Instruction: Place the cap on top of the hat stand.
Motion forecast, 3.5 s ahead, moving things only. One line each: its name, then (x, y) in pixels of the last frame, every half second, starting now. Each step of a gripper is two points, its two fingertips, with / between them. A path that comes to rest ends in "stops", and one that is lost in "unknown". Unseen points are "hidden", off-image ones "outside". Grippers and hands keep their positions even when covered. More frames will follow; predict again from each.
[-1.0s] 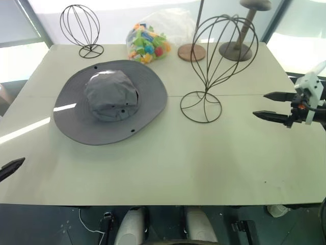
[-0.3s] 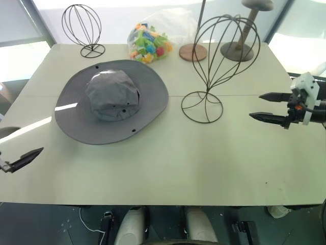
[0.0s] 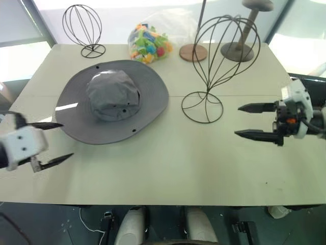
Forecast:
grey wide-brimmed hat: (112, 101) (112, 101) (115, 94) (133, 44) (184, 9) (250, 40) (238, 61) (236, 64)
left gripper: (64, 125)/(74, 153) (109, 122)/(110, 145) (115, 123)/(114, 127) (121, 49)/(123, 51) (174, 8)/(177, 11) (200, 60)/(199, 63) (193, 76)/(192, 79) (193, 83)/(192, 85)
right gripper: (237, 109)/(234, 132) (229, 114)/(223, 141) (234, 111)/(227, 138) (271, 80)/(257, 107) outside outside outside outside

